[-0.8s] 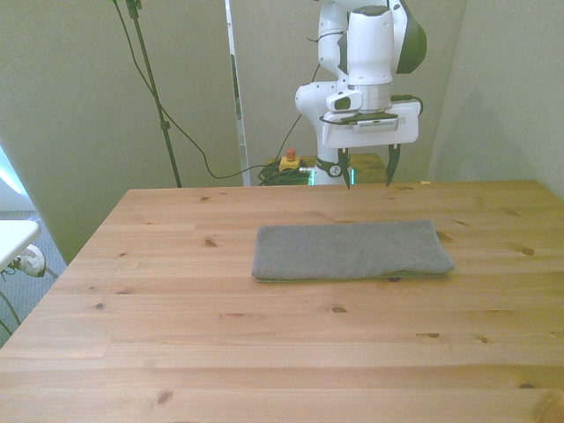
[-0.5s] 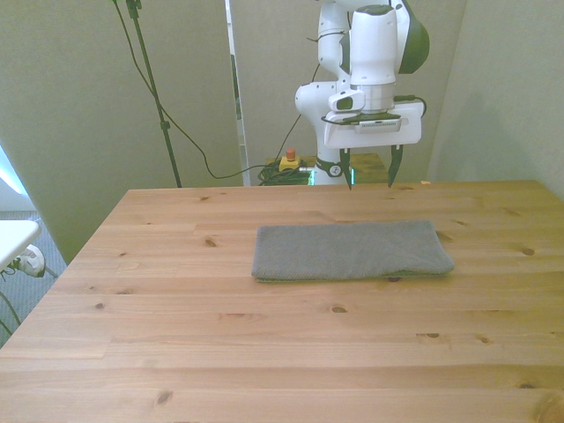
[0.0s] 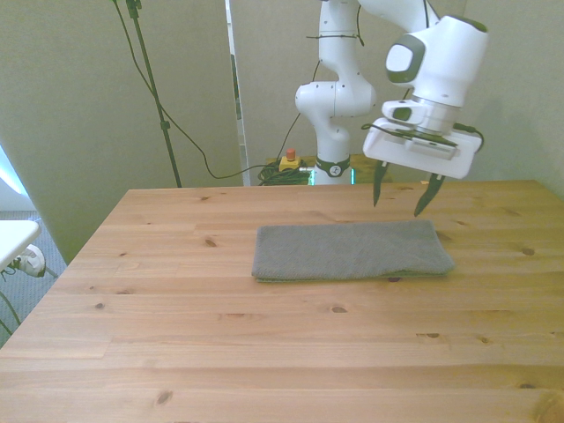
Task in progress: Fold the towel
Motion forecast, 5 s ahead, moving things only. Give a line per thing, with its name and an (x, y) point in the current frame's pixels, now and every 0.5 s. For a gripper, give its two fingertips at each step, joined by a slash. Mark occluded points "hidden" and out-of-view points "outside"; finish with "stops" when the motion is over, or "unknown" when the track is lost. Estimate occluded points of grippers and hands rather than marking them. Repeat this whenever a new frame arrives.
gray towel: (351, 251) (351, 251) (351, 251) (351, 251) (351, 251) (350, 251) (349, 251) (340, 247) (323, 241) (312, 241) (301, 241)
gripper: (377, 203)/(415, 213) (426, 212)/(458, 226) (421, 224)/(451, 240) (406, 229)/(436, 247) (400, 232)/(429, 249) (415, 236)/(433, 246) (422, 238)/(424, 239) (391, 217)/(391, 217) (345, 191)/(345, 191) (312, 202)/(312, 202) (275, 206)/(275, 206)

